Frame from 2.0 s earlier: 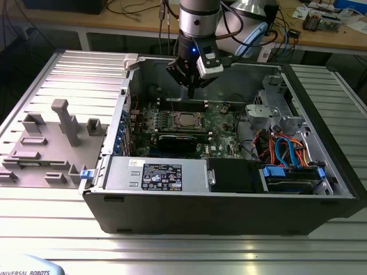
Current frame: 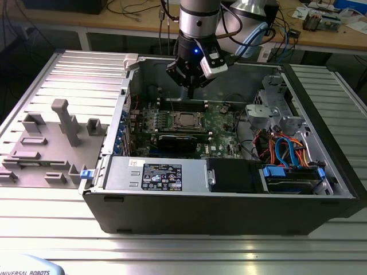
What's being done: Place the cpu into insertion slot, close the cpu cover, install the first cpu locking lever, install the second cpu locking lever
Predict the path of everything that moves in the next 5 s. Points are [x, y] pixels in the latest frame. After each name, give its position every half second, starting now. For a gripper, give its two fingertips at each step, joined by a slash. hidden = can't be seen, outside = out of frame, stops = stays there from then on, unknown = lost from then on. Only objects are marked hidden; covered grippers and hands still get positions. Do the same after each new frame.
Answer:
first metal CPU locking lever: [171, 102] [171, 102] [171, 102] [171, 102] [171, 102] [171, 102] [171, 102] [171, 102] [174, 103] [181, 105] [183, 106]
gripper: [190, 97]/[190, 97] [188, 97]/[188, 97] [187, 98]/[187, 98] [182, 99]/[182, 99] [171, 99]/[171, 99] [167, 99]/[167, 99] [166, 98]/[166, 98] [165, 96]/[164, 96] [167, 95]/[167, 95] [176, 95]/[176, 95] [181, 96]/[181, 96]

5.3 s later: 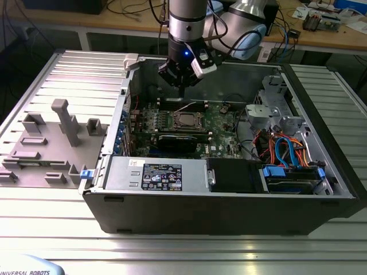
gripper: [181, 96]/[181, 96] [181, 94]/[181, 94] [182, 95]/[182, 95] [184, 97]/[183, 97] [184, 99]/[184, 99] [185, 102]/[185, 102] [186, 102]/[186, 102] [186, 103]/[186, 103] [188, 103]/[187, 103] stops

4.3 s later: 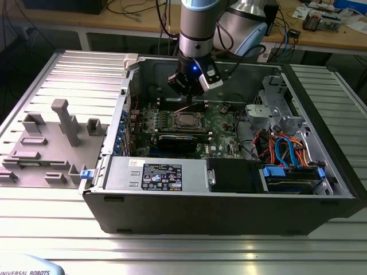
gripper: [188, 103]/[188, 103] [189, 104]/[189, 104] [191, 104]/[190, 104] [191, 105]/[191, 105] [191, 106]/[191, 106] [192, 108]/[192, 108] stops

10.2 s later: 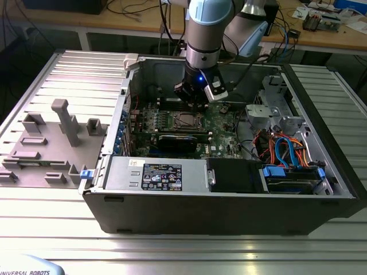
gripper: [194, 111]/[194, 111] [194, 111]/[194, 111] [195, 108]/[194, 108] [195, 103]/[195, 103] [196, 101]/[196, 101] [196, 103]/[196, 103] [196, 106]/[196, 106] stops

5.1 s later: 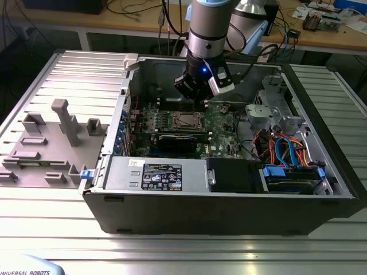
gripper: [196, 107]/[196, 107] [196, 109]/[196, 109] [196, 110]/[196, 110] [196, 110]/[196, 110] [196, 110]/[196, 110] [196, 110]/[196, 110] [197, 113]/[196, 113] [197, 114]/[196, 114] [196, 115]/[196, 115] stops

